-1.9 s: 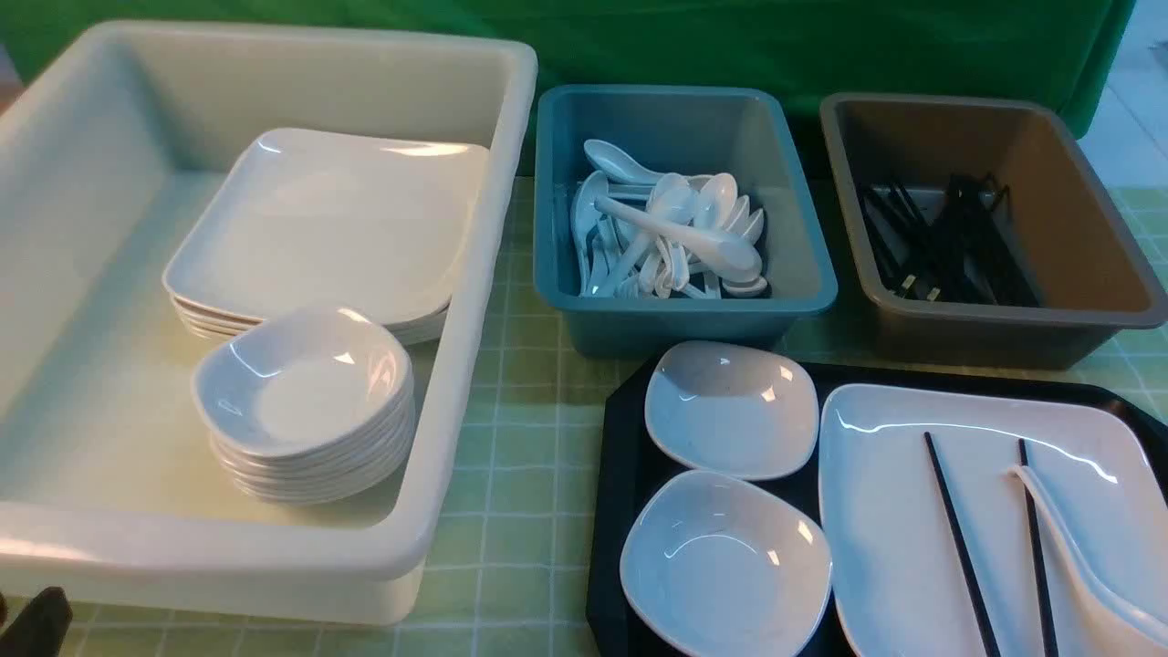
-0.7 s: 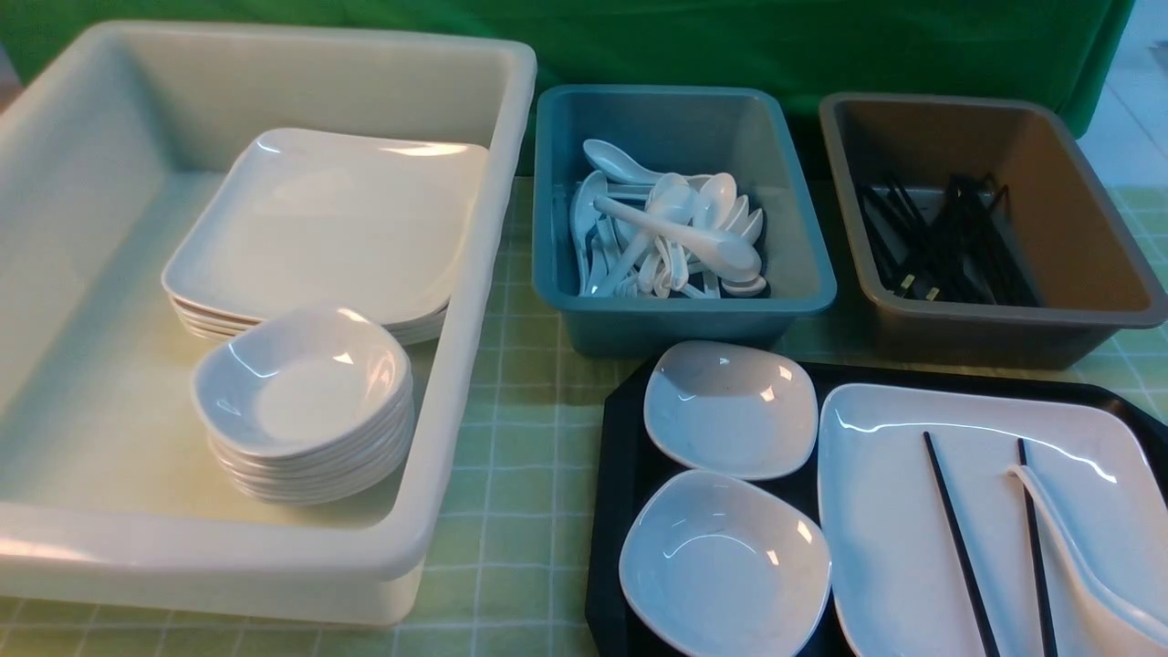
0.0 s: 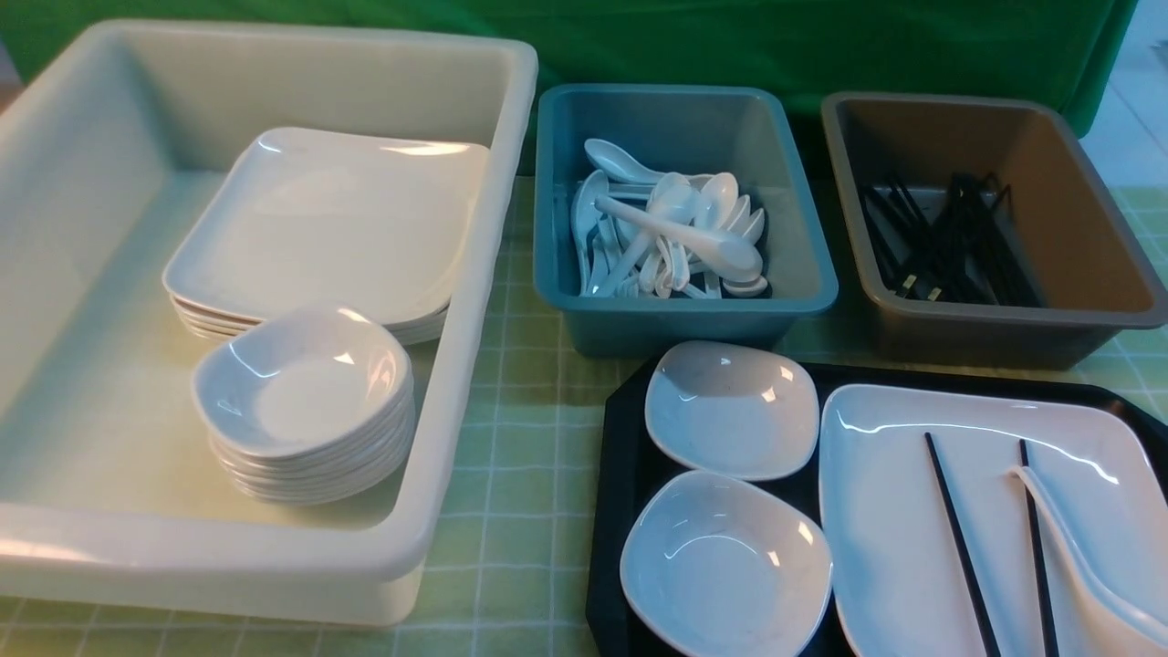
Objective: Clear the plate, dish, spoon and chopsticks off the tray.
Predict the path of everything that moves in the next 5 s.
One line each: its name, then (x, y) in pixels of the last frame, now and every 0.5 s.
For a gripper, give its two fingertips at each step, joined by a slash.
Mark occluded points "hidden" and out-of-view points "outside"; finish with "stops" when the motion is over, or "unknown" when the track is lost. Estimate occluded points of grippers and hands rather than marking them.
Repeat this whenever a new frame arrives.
white soup spoon: (1093, 568) (1093, 568) (1093, 568) (1090, 565) (907, 271) (684, 212) (695, 263) stops
black chopstick: (962, 551) (962, 551) (962, 551) (962, 551) (962, 551) (962, 551) (962, 551) (962, 551) (969, 551) (1071, 153) (993, 127)
black chopstick: (1038, 555) (1038, 555) (1038, 555) (1017, 556) (1013, 557) (1013, 557) (1013, 557) (1013, 557) (978, 555) (1079, 157) (1001, 133)
robot's left gripper: outside (127, 483)/(128, 483) (554, 531)/(554, 531) (699, 518)/(700, 519) (582, 307)/(582, 307) (576, 282)/(576, 283) (595, 332)/(595, 332) (621, 488)/(622, 489) (643, 486)/(643, 486) (775, 223)/(775, 223) (756, 317)/(757, 317)
robot's right gripper: outside (1135, 520)/(1136, 520) (1075, 566)/(1126, 555) (1056, 562)/(1068, 560) (912, 219)/(920, 220) (668, 107)/(709, 111) (958, 288)/(968, 286) (936, 591)/(1029, 579) (976, 596)/(992, 594) (1044, 139)/(1060, 138) (956, 148)/(1010, 146)

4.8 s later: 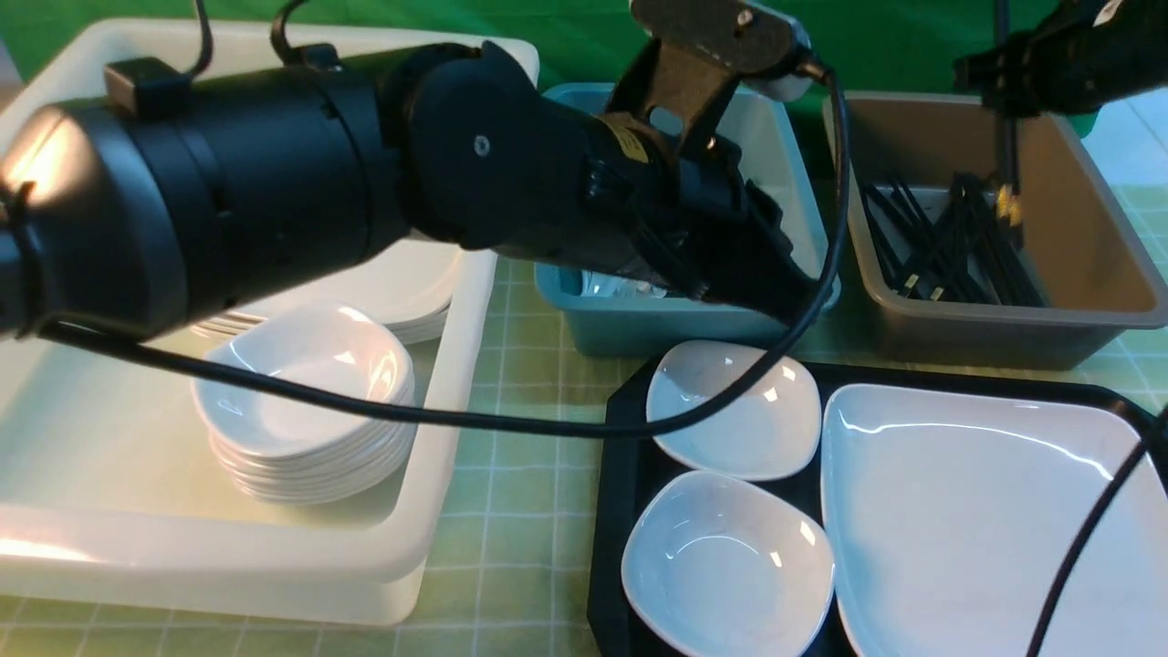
black chopstick: (1004, 102) (972, 176) (949, 230) stops
black chopstick: (1011, 110) (982, 181) (960, 234) stops
small white dish: (726, 564) (726, 564) (726, 564) (726, 569) (698, 524) (516, 349) (244, 320) (301, 374) stops
small white dish: (732, 411) (732, 411) (732, 411) (732, 411) (732, 411) (732, 411) (732, 411) (732, 411) (732, 411) (732, 411) (697, 401)
robot's left gripper: (782, 248)/(782, 248) (684, 469)/(684, 470) (650, 465)/(692, 508) (676, 503)/(698, 525) (684, 460)/(687, 462) (358, 185)/(362, 186) (161, 335)/(169, 331) (40, 321)/(117, 296) (617, 380)/(628, 384) (711, 429)/(755, 499) (736, 455)/(741, 465)
robot's right gripper: (983, 100)/(1008, 99) (1065, 197)/(1069, 196) (1107, 365)/(1108, 364) (1112, 357)/(1113, 356) (1102, 350)/(1103, 350) (785, 185)/(785, 185) (531, 240)/(532, 240) (685, 226)/(685, 225) (1087, 328)/(1087, 328) outside (1124, 379)/(1124, 379)

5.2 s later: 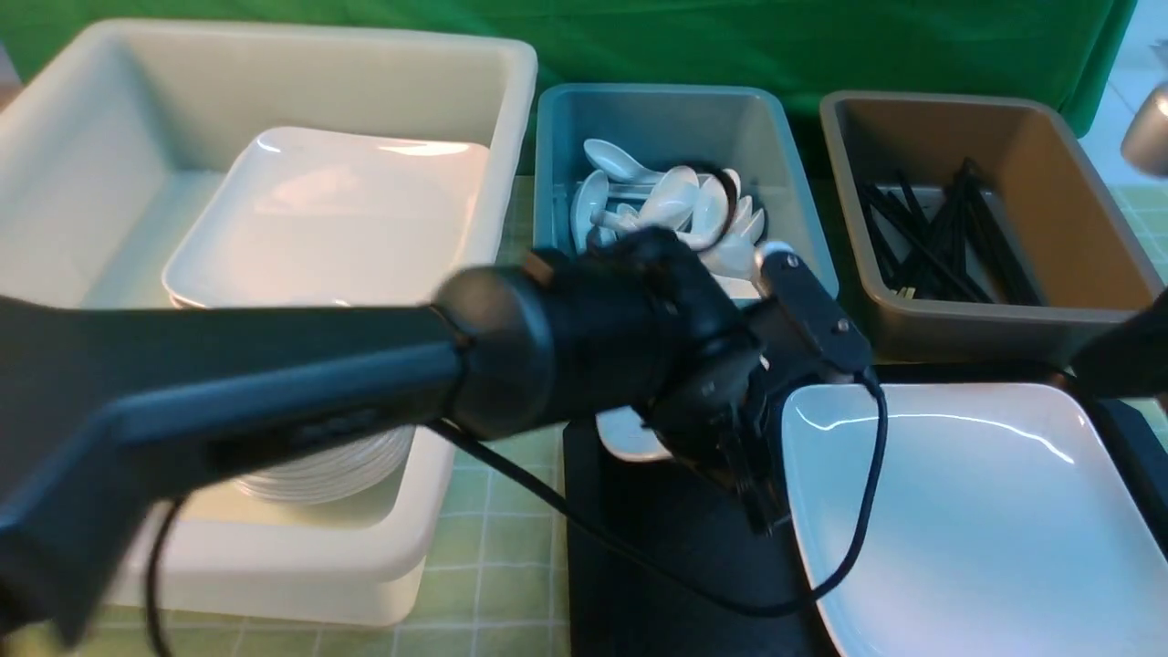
small white dish: (679, 396) (479, 379) (279, 361) (296, 369) (296, 369) hidden hidden hidden (296, 369) stops
white square plate: (978, 533) (978, 533) (978, 533) (978, 533) (978, 533) (978, 533) (933, 463) (857, 347) (782, 231) (343, 55) (248, 137)
robot's left gripper: (724, 435)/(726, 438) (474, 120)/(478, 123) (305, 323)/(318, 328) (409, 259)/(472, 270) (792, 359)/(812, 364) (774, 408)/(845, 424) (826, 422)/(842, 424) (835, 322)/(839, 324) (740, 51)/(744, 52) outside (75, 105)/(78, 102)
robot's right gripper: (1091, 367)/(1091, 367) (877, 202)/(877, 202) (583, 236)/(583, 235) (762, 190)/(762, 190) outside outside outside outside outside (851, 1)/(851, 1) outside

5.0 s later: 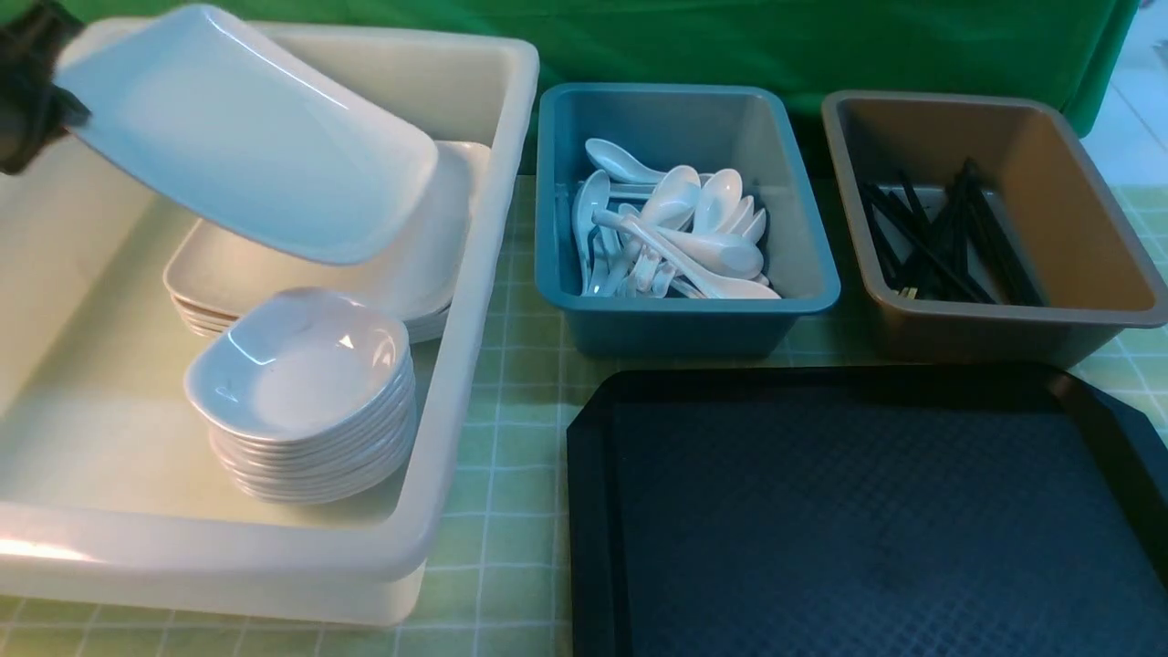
white square plate: (248, 137) (314, 177) (323, 210) (327, 223) stops
robot's left gripper: (75, 105)/(78, 102) (143, 184)/(161, 164) (106, 205)/(180, 165) (275, 30)/(277, 30) (142, 403)/(142, 403) (133, 580)/(133, 580) (132, 586)/(133, 586) outside (51, 600)/(51, 600) stops
robot's right gripper: outside outside (590, 11)/(591, 10) outside outside outside outside outside outside outside outside

